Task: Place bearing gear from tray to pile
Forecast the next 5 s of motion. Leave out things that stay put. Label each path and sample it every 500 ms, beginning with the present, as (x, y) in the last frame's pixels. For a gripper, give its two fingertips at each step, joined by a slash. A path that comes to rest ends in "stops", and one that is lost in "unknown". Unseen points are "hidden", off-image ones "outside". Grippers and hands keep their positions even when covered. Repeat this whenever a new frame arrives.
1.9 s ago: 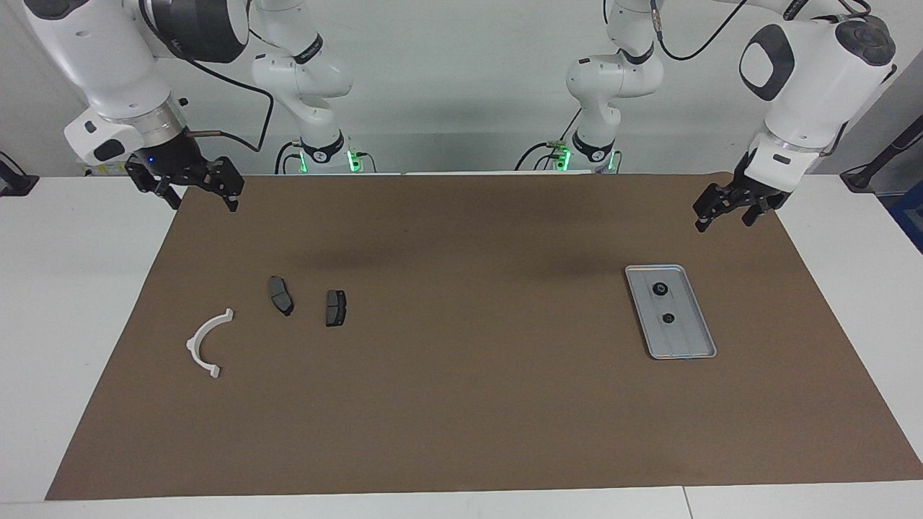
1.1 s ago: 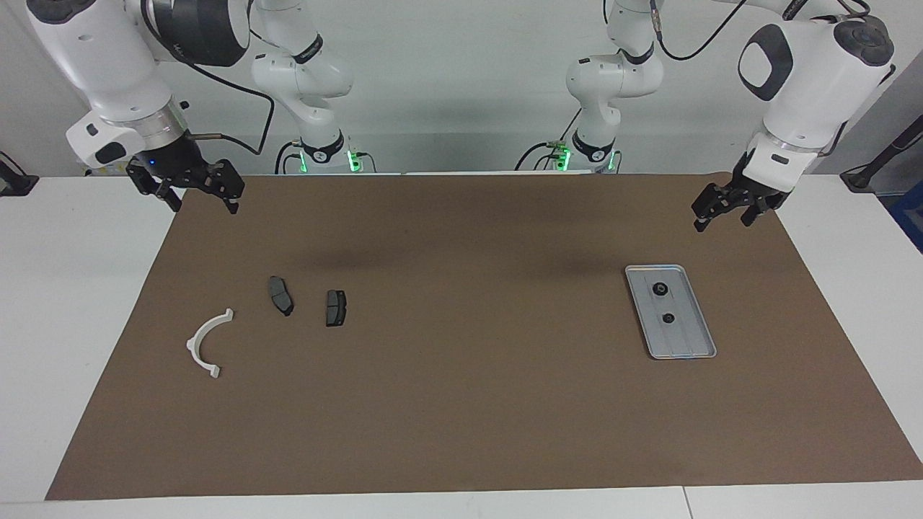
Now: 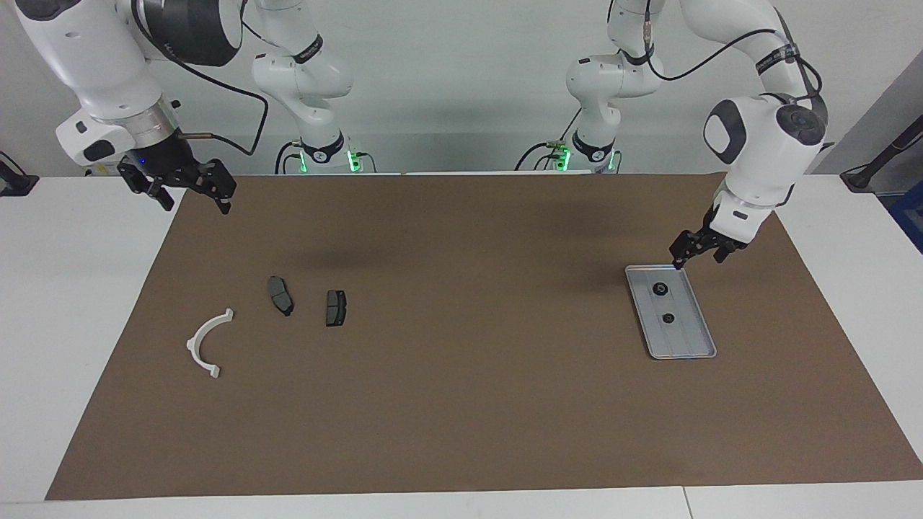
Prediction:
larger black bearing gear: (659, 288) (659, 288) (659, 288) (659, 288) (659, 288) (659, 288) (645, 288) (583, 286) (508, 301) (483, 310) (486, 312)
robot's left gripper: (682, 264)/(720, 257) (665, 288)/(693, 282) (659, 296)/(682, 291) (655, 297)/(676, 293) (652, 295)/(674, 291) (651, 293)/(671, 290) (656, 292)/(668, 289) (594, 294)/(606, 288) (496, 303)/(507, 297) (484, 317)/(495, 310) (485, 318)/(496, 311)
robot's right gripper: (171, 207)/(224, 210) (148, 206)/(201, 209) (138, 210)/(192, 213) (135, 216)/(191, 219) (136, 215)/(191, 217) (141, 214)/(196, 216) (151, 218)/(205, 219) (165, 219)/(219, 220) (169, 218)/(221, 219) (166, 219)/(219, 220) (224, 231)/(275, 231)

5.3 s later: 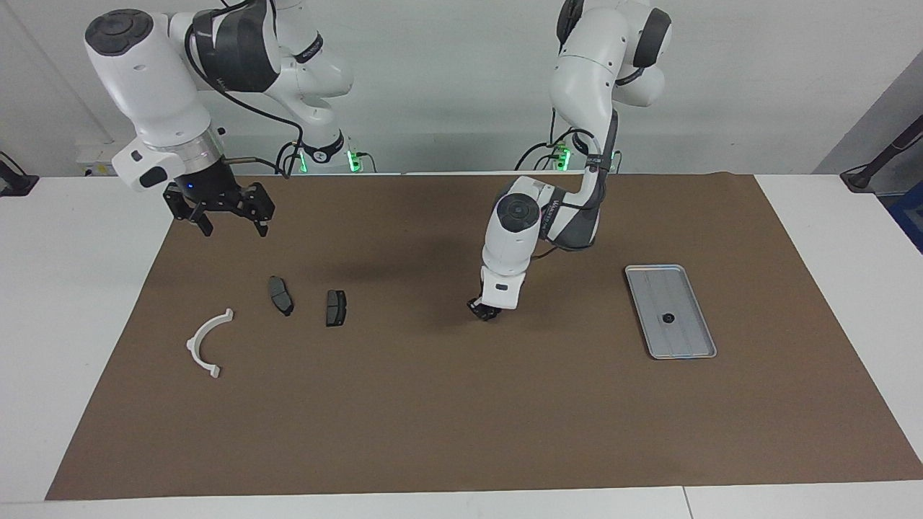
robot's left gripper: (485, 320)/(496, 313) (487, 326)/(507, 311) (558, 311)/(590, 293) (637, 311)/(670, 304) (655, 315)/(685, 312) (656, 317)/(683, 314) (658, 321)/(681, 319) (664, 322)/(674, 321) stops
robot's right gripper: (211, 233)/(262, 233) (222, 237)/(274, 236) (280, 251)/(330, 248) (384, 271)/(430, 271) (443, 288)/(487, 290) (467, 298)/(508, 300) (472, 306)/(512, 307) (468, 310)/(507, 311) (471, 307)/(509, 308) (473, 310)/(506, 310) (483, 311)/(496, 311)

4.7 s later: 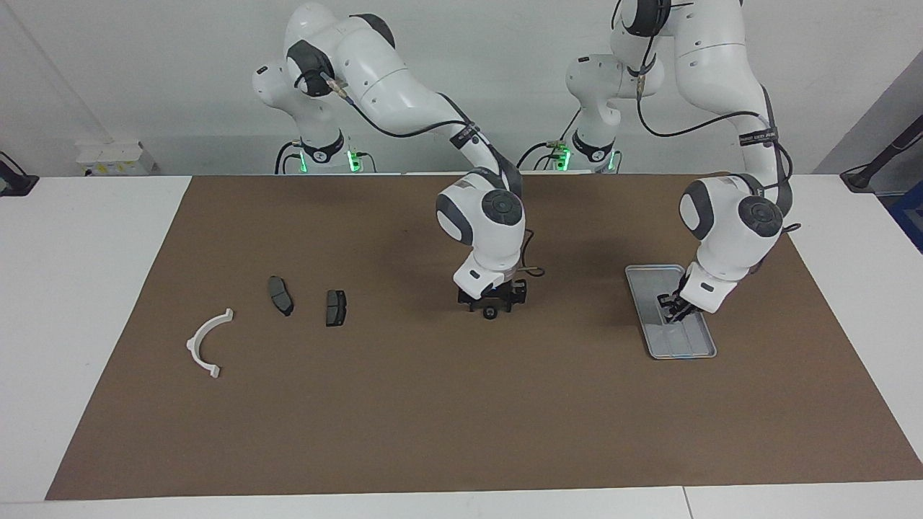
larger black bearing gear: (490, 311) (481, 316) (368, 330) (279, 343) (278, 340) (270, 341) stops
smaller black bearing gear: (671, 316) (647, 315) (570, 309) (496, 301) stops
robot's left gripper: (671, 320)/(680, 318) (653, 321)/(662, 319) (574, 314)/(582, 311) (498, 305)/(506, 301) (497, 311)/(506, 307) (494, 313)/(512, 304) (569, 298)/(601, 277) (655, 233)/(692, 218) (665, 212)/(704, 199) (680, 215)/(717, 201) (696, 214)/(735, 205)
robot's right gripper: (479, 310)/(502, 310) (477, 314)/(491, 314) (345, 327)/(362, 326) (269, 340)/(285, 338) (278, 335)/(293, 333) (259, 339)/(274, 336) (253, 340)/(276, 336) (254, 341)/(297, 330) (329, 320)/(374, 312) (430, 291)/(472, 290) (464, 288)/(503, 289)

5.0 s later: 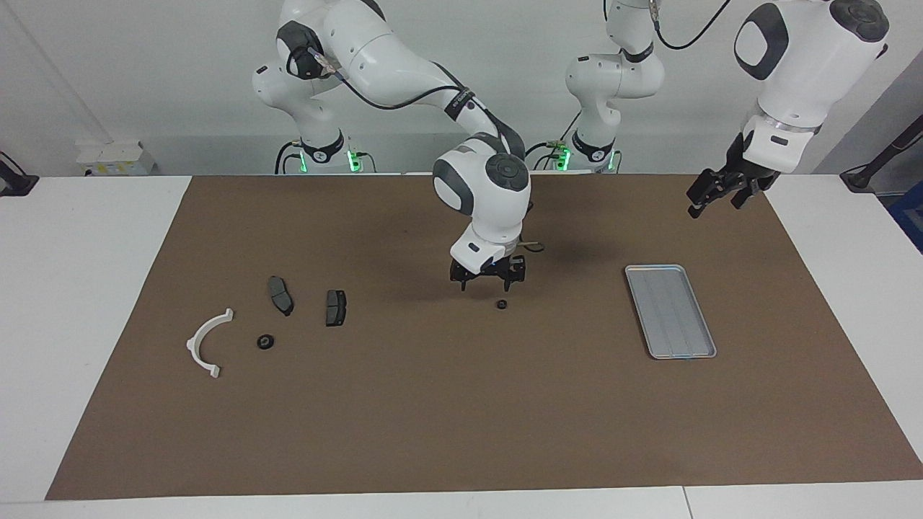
smaller black bearing gear: (502, 304) (502, 304) (502, 304) (502, 304) (502, 304) (479, 308) (365, 332) (314, 339) (302, 337) stops
robot's left gripper: (696, 214)/(736, 205) (684, 216)/(728, 209) (682, 215)/(726, 209) stops
robot's right gripper: (464, 288)/(503, 289) (472, 299)/(512, 299) (478, 302)/(517, 301) (482, 301)/(519, 300) (491, 304)/(510, 303) (475, 308)/(484, 308) (370, 330)/(381, 329) (298, 343)/(309, 341) (294, 337)/(304, 335) (294, 336)/(304, 333) (274, 333)/(312, 324)

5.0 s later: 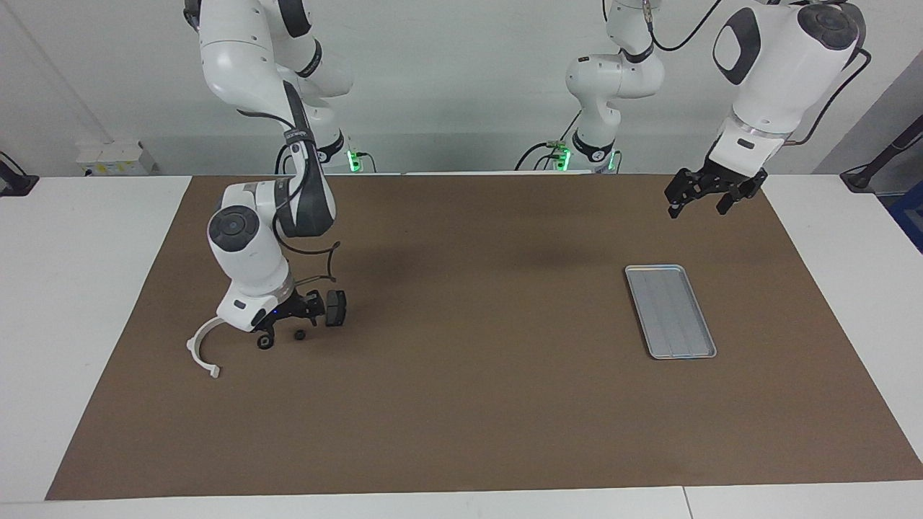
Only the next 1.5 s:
robot's right gripper: (273, 333)/(312, 324) (203, 312)/(258, 305) (145, 205)/(206, 207) (175, 200)/(230, 201)

